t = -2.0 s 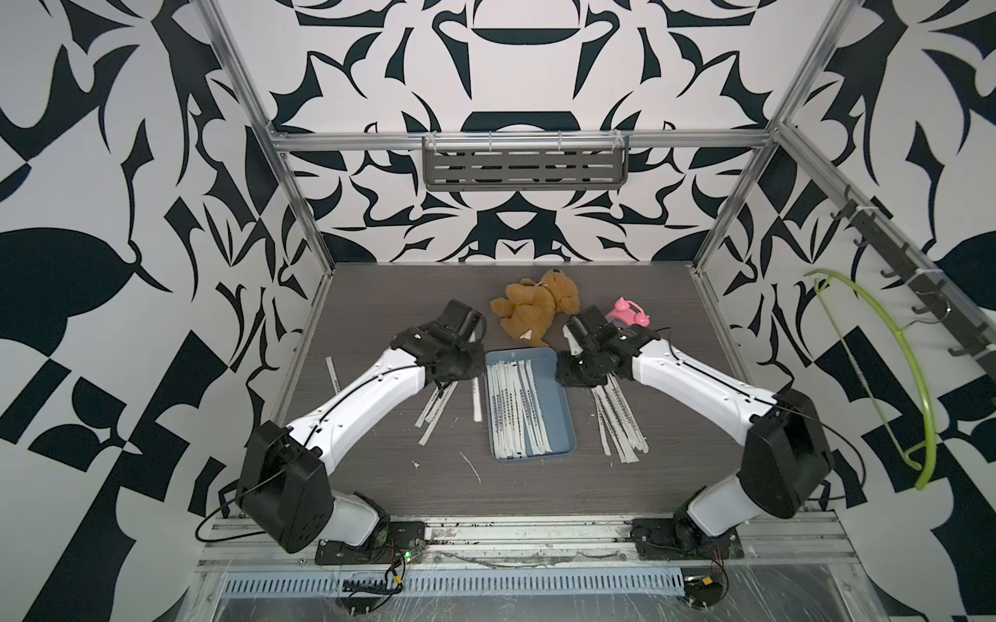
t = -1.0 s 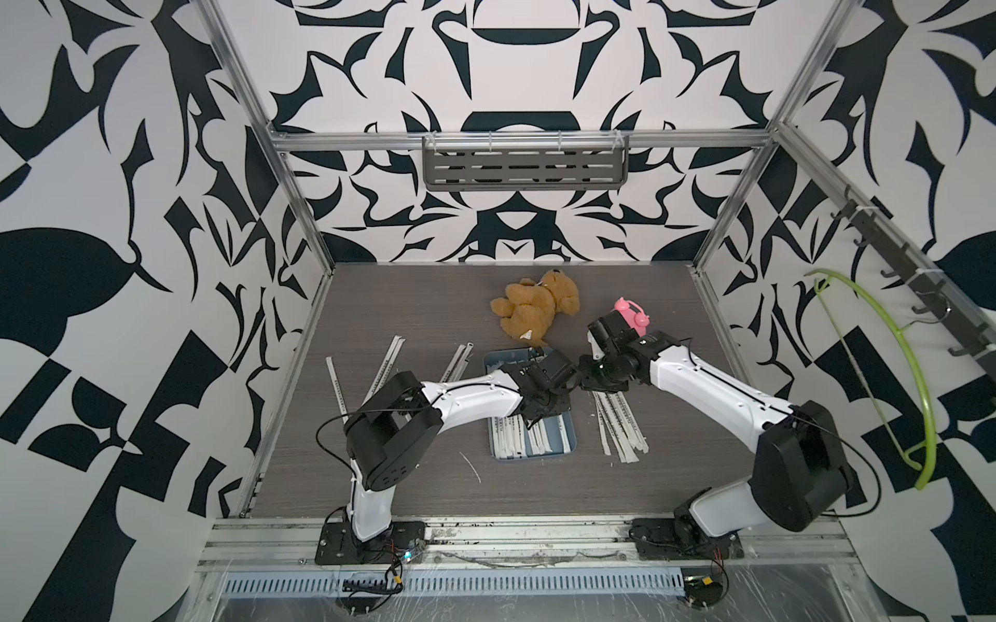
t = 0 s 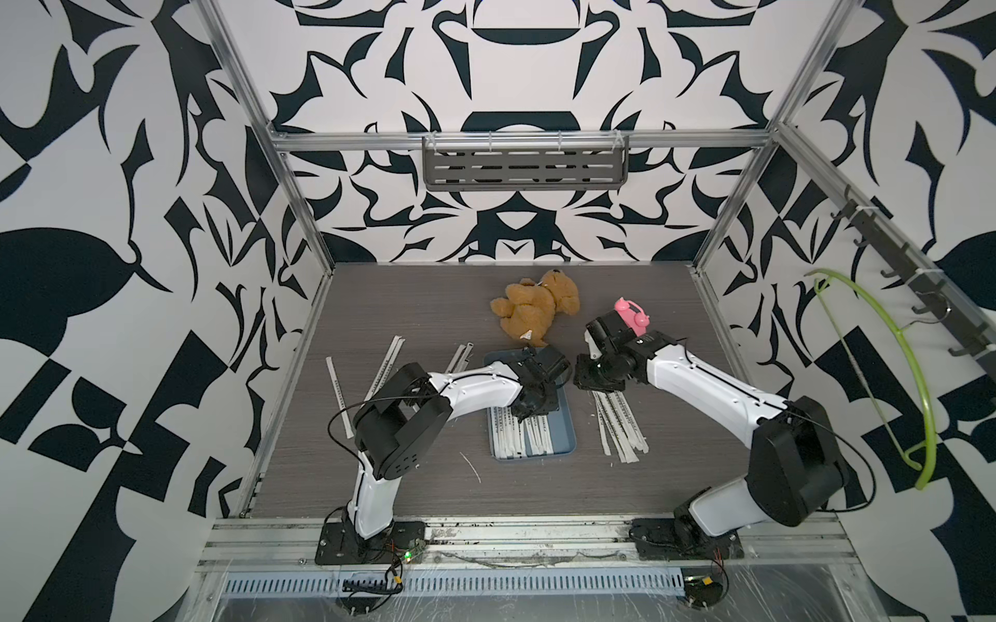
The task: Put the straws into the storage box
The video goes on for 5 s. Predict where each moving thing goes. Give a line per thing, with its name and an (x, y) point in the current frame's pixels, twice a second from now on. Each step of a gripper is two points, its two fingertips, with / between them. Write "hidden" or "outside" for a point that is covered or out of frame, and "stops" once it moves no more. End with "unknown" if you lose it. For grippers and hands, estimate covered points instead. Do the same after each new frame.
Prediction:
white wrapped straw: (602, 411) (602, 411) (602, 411) (602, 411) (602, 411) (602, 411) (602, 411) (602, 411) (602, 412) (586, 408) (547, 403)
robot's left gripper: (541, 407)/(542, 407) (541, 407)/(547, 406) (536, 399)/(547, 399) (471, 368)/(498, 369) (429, 370)/(455, 366) (444, 371)/(469, 367) (450, 371)/(474, 367) (452, 375)/(476, 371) (455, 378)/(479, 374) (456, 378)/(479, 374) (446, 386)/(470, 381)
robot's right gripper: (574, 382)/(585, 383) (573, 383)/(584, 384) (578, 387)/(588, 388) (606, 407)/(618, 407) (611, 419)/(623, 419) (604, 425)/(615, 424) (608, 426)/(612, 425) (604, 422)/(614, 421) (603, 423)/(607, 423) (598, 416)/(601, 416) (551, 407)/(552, 407)

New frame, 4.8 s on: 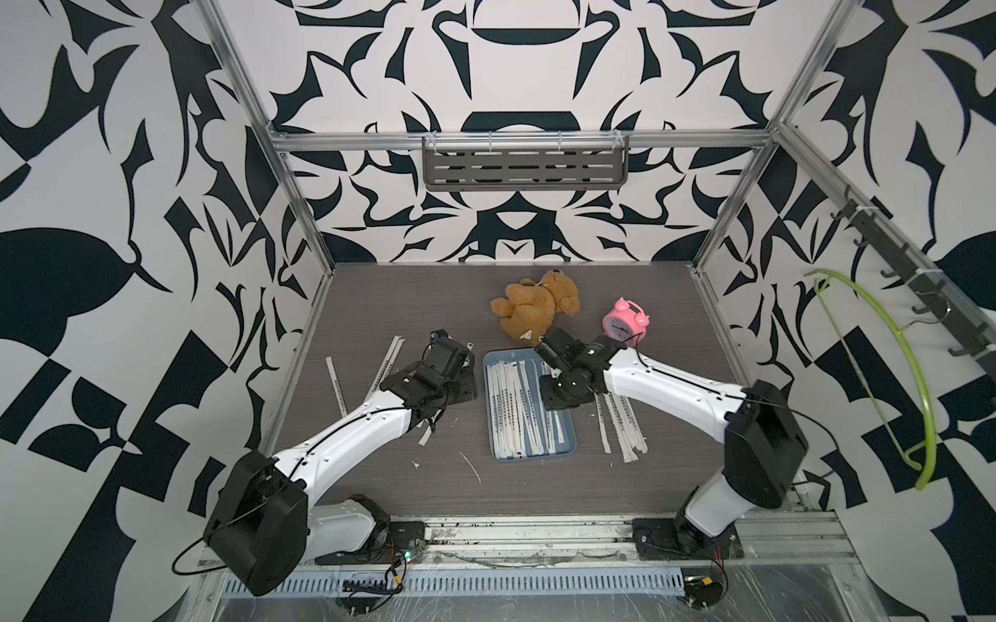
robot's left gripper: (450, 385)/(474, 380) (446, 388)/(470, 383) (444, 388)/(468, 383) (438, 392)/(462, 387) (435, 392)/(460, 388) (427, 395)/(451, 390) (424, 399)/(445, 393) (422, 379)/(439, 374) (380, 378)/(396, 372) (372, 384)/(390, 378) (376, 386)/(391, 382)

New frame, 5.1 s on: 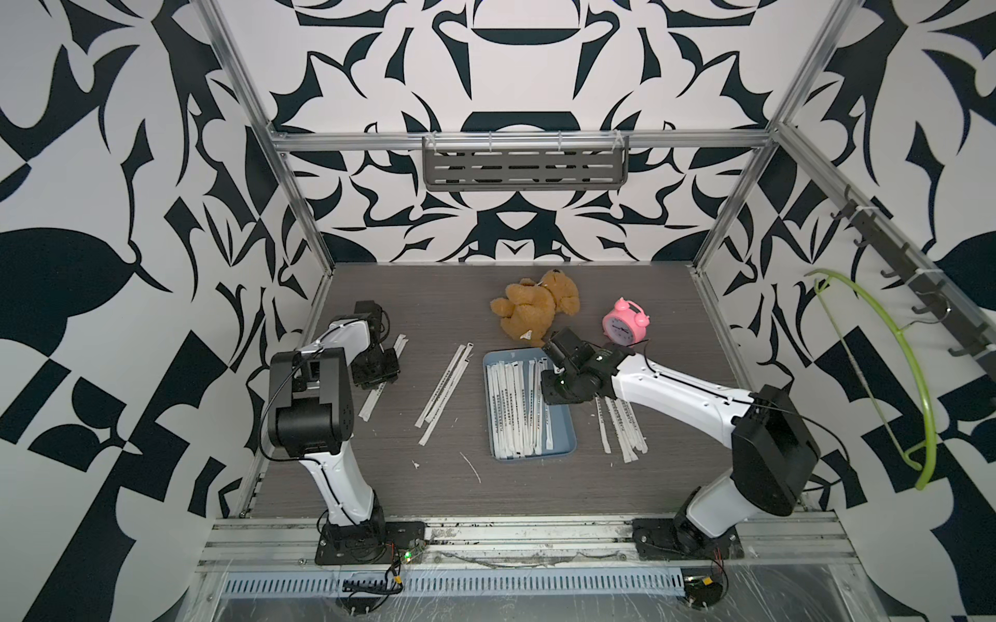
white wrapped straw: (386, 379) (393, 379) (416, 370) (447, 365) (524, 395) (550, 403) stops
robot's left gripper: (378, 386)/(392, 381) (392, 386)/(398, 385) (400, 383)/(401, 383) (449, 367)/(450, 367) (517, 391)/(518, 391) (554, 404)/(555, 404) (551, 408)/(559, 407) (499, 385)/(520, 380) (463, 389)/(485, 383) (469, 386)/(490, 381) (471, 385)/(492, 381)
robot's right gripper: (544, 394)/(556, 393) (544, 396)/(556, 396) (542, 392)/(553, 391) (565, 372)/(576, 373) (560, 380)/(571, 380) (595, 371)/(606, 373) (593, 375)/(604, 377) (562, 391)/(572, 390) (531, 411)/(531, 411) stops

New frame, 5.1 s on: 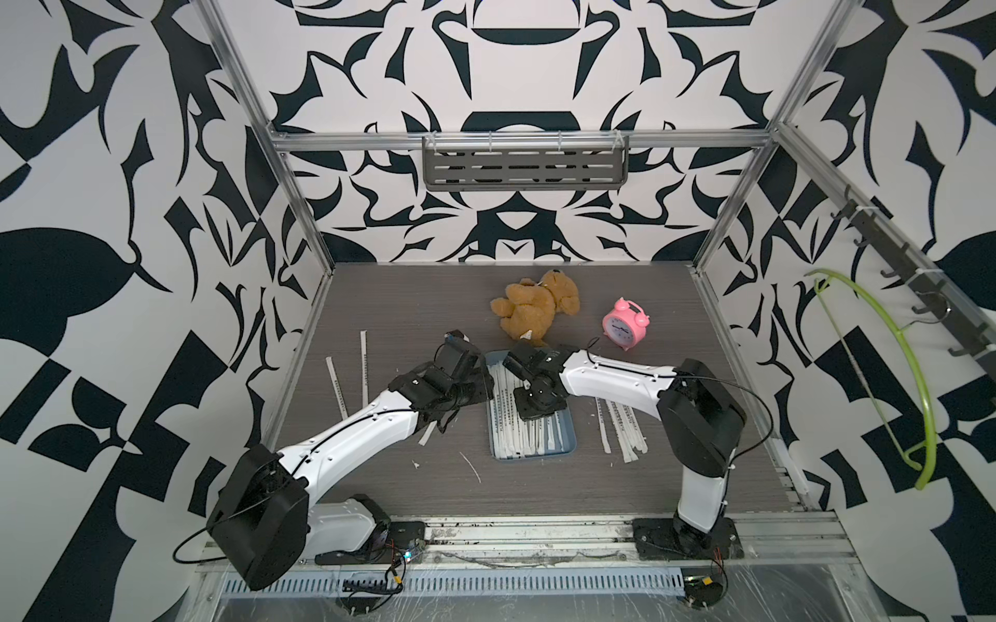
white wrapped straw: (599, 407) (599, 407) (599, 407) (599, 407) (599, 407) (591, 412) (539, 410) (520, 408) stops
robot's left gripper: (471, 386)/(493, 382) (473, 390)/(494, 385) (462, 387)/(483, 384) (485, 397)/(507, 399) (490, 399)/(511, 402) (484, 397)/(506, 399) (452, 392)/(474, 388) (452, 403)/(474, 400) (453, 406)/(475, 403) (452, 405)/(473, 402) (436, 393)/(454, 387)
robot's right gripper: (531, 413)/(533, 413) (535, 421)/(537, 420) (560, 397)/(568, 396) (596, 415)/(610, 414) (597, 418)/(604, 418) (593, 422)/(593, 422) (526, 408)/(526, 408) (526, 415)/(526, 415) (530, 412)/(530, 412) (527, 414)/(533, 413) (522, 401)/(533, 400)

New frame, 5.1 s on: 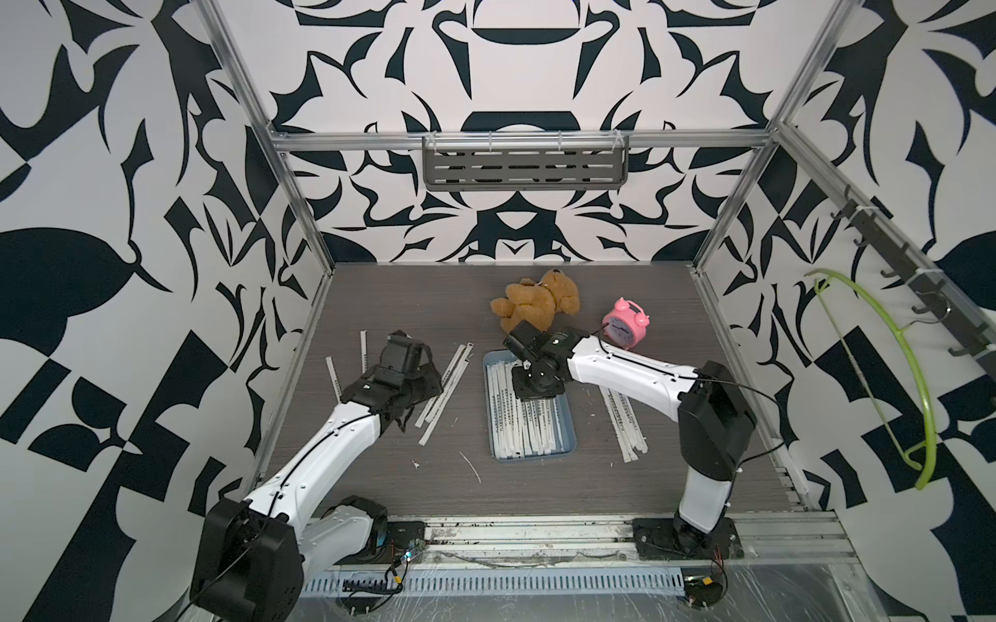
white wrapped straw: (364, 372) (364, 372) (364, 372) (365, 371) (369, 370) (466, 392) (500, 410) stops
robot's left gripper: (423, 384)/(440, 377) (366, 393)/(381, 384) (354, 374)/(371, 367) (361, 376)/(367, 374) (368, 373)/(371, 372) (469, 389)/(470, 389) (500, 410)/(501, 410) (497, 414)/(498, 413) (491, 416)/(498, 415) (489, 386)/(505, 385) (418, 376)/(454, 364)
robot's right gripper: (522, 395)/(533, 393) (527, 388)/(538, 386) (527, 392)/(538, 389) (527, 391)/(538, 388) (528, 390)/(538, 387) (548, 381)/(558, 380) (548, 383)/(558, 382) (545, 388)/(554, 388) (545, 388)/(553, 388) (559, 381)/(567, 380) (618, 419)/(626, 418)

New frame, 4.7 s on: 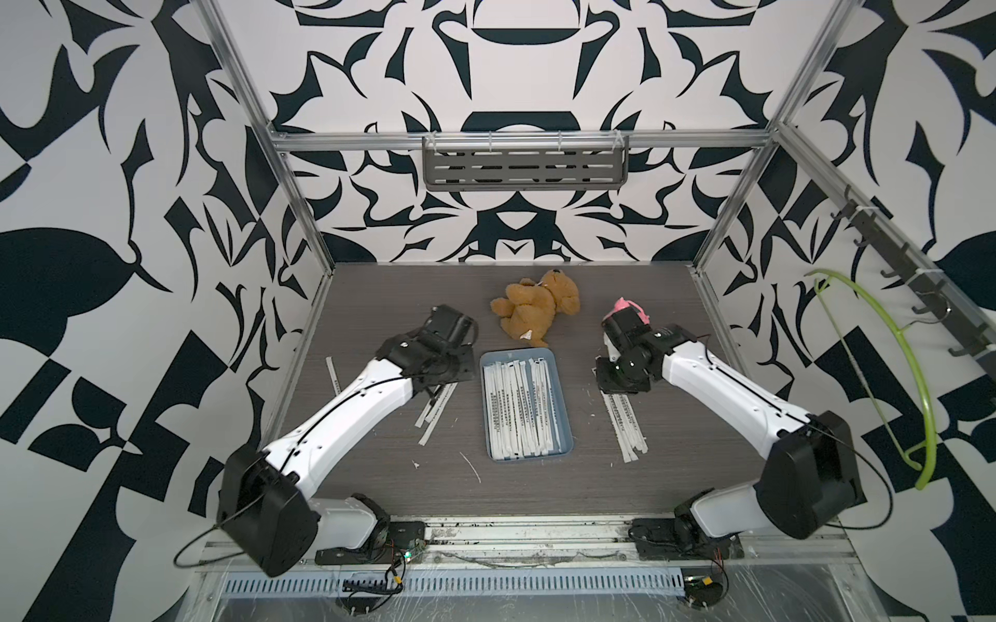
white wrapped straw: (613, 412) (613, 412) (613, 412) (613, 412) (611, 414) (604, 413) (543, 407) (496, 410) stops
robot's left gripper: (448, 368)/(472, 365) (434, 383)/(470, 371) (441, 377)/(479, 366) (444, 375)/(480, 365) (449, 380)/(485, 371) (450, 380)/(485, 371) (441, 390)/(476, 382) (410, 394)/(451, 382) (403, 393)/(444, 380) (416, 390)/(451, 378) (419, 390)/(450, 380)
robot's right gripper: (600, 387)/(608, 387) (610, 425)/(618, 423) (605, 424)/(613, 422) (608, 416)/(616, 416) (608, 420)/(614, 420) (608, 419)/(609, 419) (536, 399)/(536, 399) (505, 416)/(505, 416) (498, 413)/(498, 413) (507, 412)/(507, 412) (503, 414)/(512, 412)

